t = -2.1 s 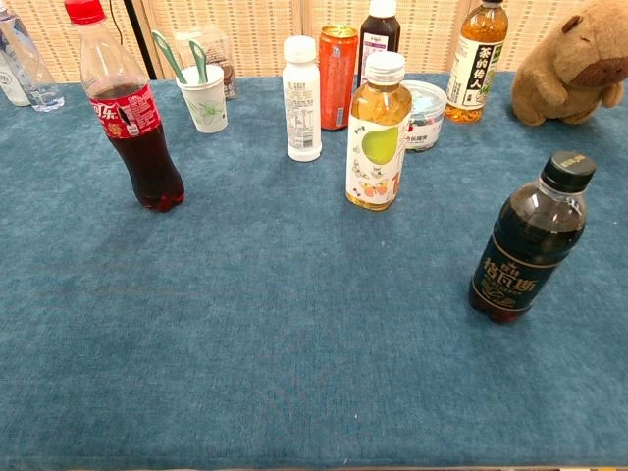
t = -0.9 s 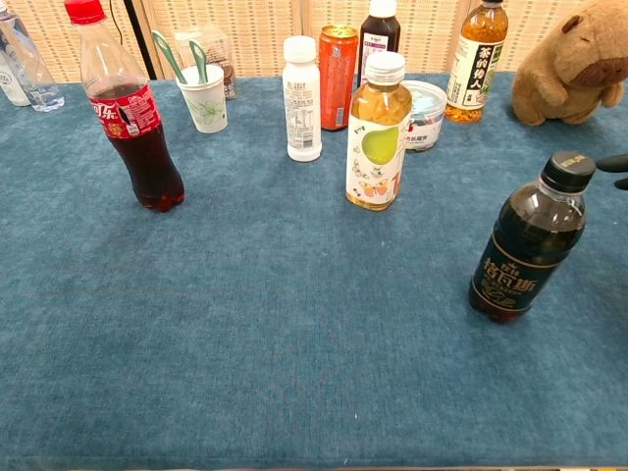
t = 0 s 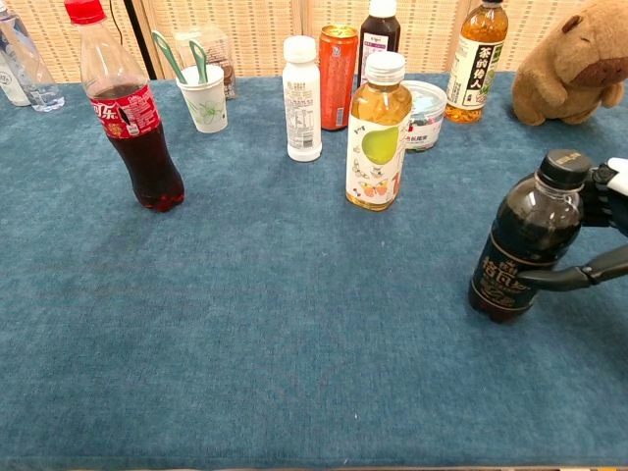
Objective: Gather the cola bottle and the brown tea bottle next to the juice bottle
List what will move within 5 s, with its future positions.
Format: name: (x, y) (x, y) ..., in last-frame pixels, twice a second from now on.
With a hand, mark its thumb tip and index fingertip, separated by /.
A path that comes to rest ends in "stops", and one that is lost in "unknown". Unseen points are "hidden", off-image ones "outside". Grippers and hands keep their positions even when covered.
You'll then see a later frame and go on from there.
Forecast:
dark brown tea bottle with black cap: (528, 237) (531, 210) (521, 138) (494, 126) (463, 123) (451, 131) (447, 136) stops
right robot hand: (518, 278)/(523, 194) (512, 247)/(524, 171) (505, 170)/(516, 101) (480, 150)/(488, 90) (447, 144)/(457, 88) (435, 153)/(445, 96) (433, 157)/(442, 95) (439, 160)/(449, 79) (463, 158)/(477, 58) (560, 135)/(555, 8) outside

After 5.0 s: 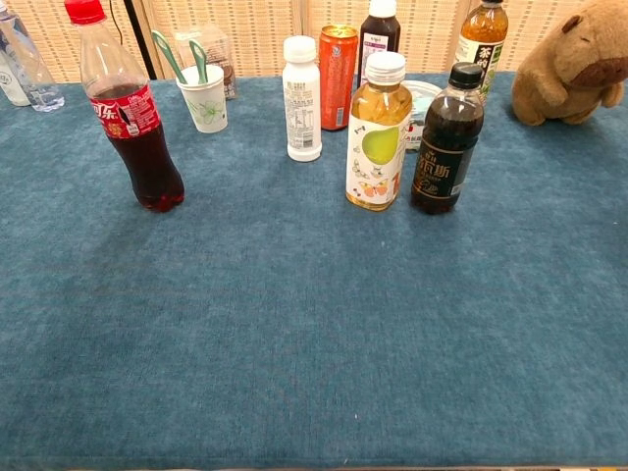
cola bottle with red label: (128, 111) (128, 111) (128, 111) (130, 108) (157, 88) (219, 61) (279, 81) (307, 99) (318, 101) stops
left robot hand: outside (65, 151)/(77, 45) (114, 162)/(116, 68) (144, 149)/(137, 76) (176, 116)/(162, 58) (238, 89)/(222, 31) (298, 111)/(283, 55) (325, 126)/(312, 72) (335, 130)/(324, 74) (330, 132)/(314, 46) (304, 101)/(289, 9)

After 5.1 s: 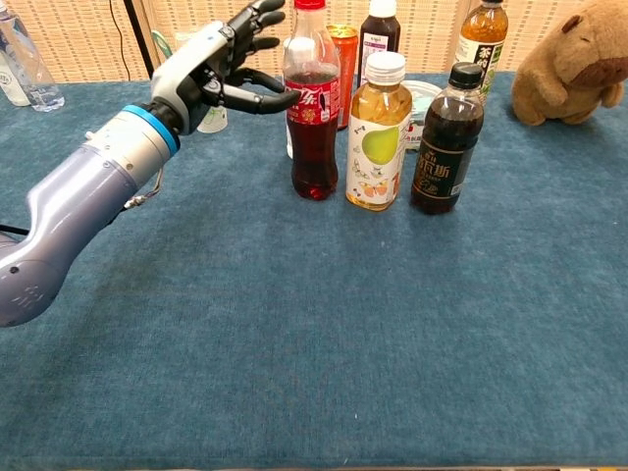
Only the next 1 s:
left robot hand: (299, 95)/(284, 2) (212, 50)/(182, 0) outside

